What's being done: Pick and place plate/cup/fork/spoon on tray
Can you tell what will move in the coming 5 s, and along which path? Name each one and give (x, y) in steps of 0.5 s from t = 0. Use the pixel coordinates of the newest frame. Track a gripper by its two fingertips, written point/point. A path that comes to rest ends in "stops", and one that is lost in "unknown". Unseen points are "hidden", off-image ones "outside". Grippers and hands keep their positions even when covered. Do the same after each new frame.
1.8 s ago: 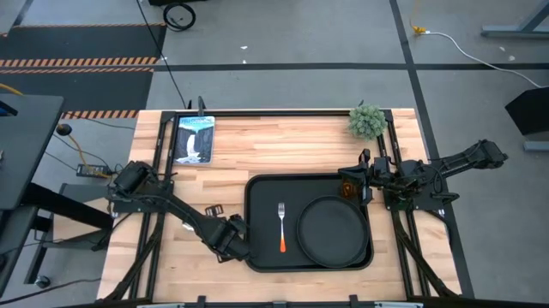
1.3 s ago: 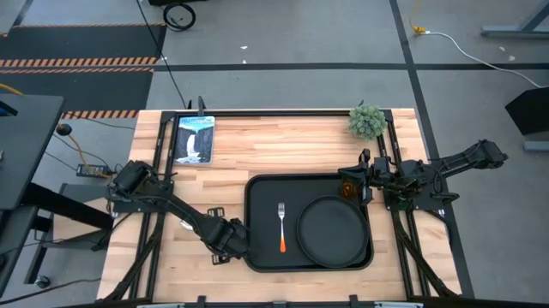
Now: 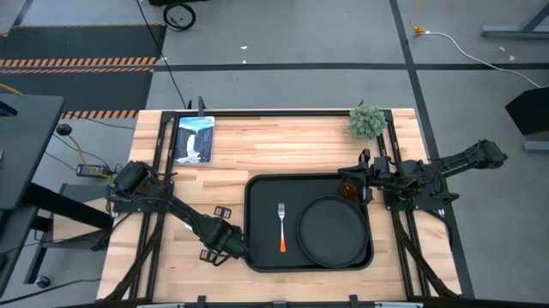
spoon with orange handle: (206, 234) (210, 230) (217, 228) (218, 229) (218, 229) (218, 228) (218, 228) (219, 228) (219, 230) (231, 221) (261, 213)
left gripper: (215, 228)/(211, 242) (218, 228)/(208, 239) (220, 228)/(209, 237) (220, 227)/(216, 240) (212, 222)/(219, 227) (209, 220)/(220, 219) (212, 221)/(220, 220) (215, 222)/(220, 221) (217, 223)/(221, 223) (229, 216)/(234, 217) (259, 212)/(263, 213)

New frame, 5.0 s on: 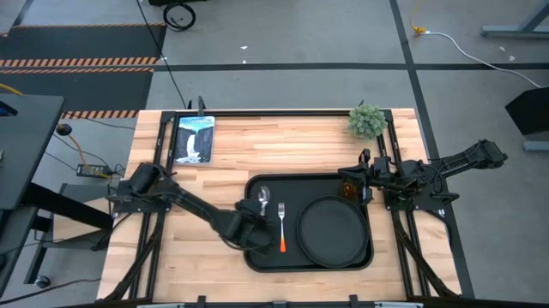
spoon with orange handle: (261, 213) (263, 222) stops
left gripper: (259, 212)/(263, 213) (262, 221)/(266, 222) (261, 224)/(267, 226) (259, 221)/(268, 226) (263, 212)/(273, 221) (277, 195)/(281, 208) (284, 173)/(286, 188) (289, 152)/(291, 165) (295, 136)/(298, 149) (280, 144)/(282, 157) (279, 174)/(279, 187)

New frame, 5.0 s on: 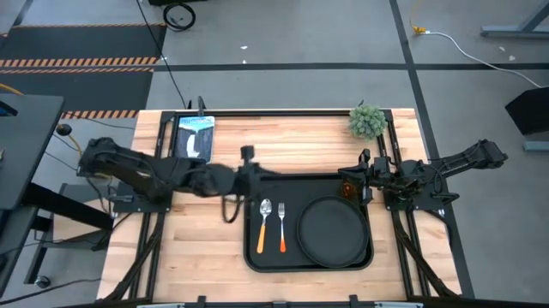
left gripper: (279, 174)/(279, 187) (250, 180)/(250, 192) (235, 176)/(236, 186) (226, 179)/(226, 188) (222, 176)/(222, 185) (218, 174)/(218, 182) (215, 170)/(215, 179) (214, 167)/(214, 175) stops

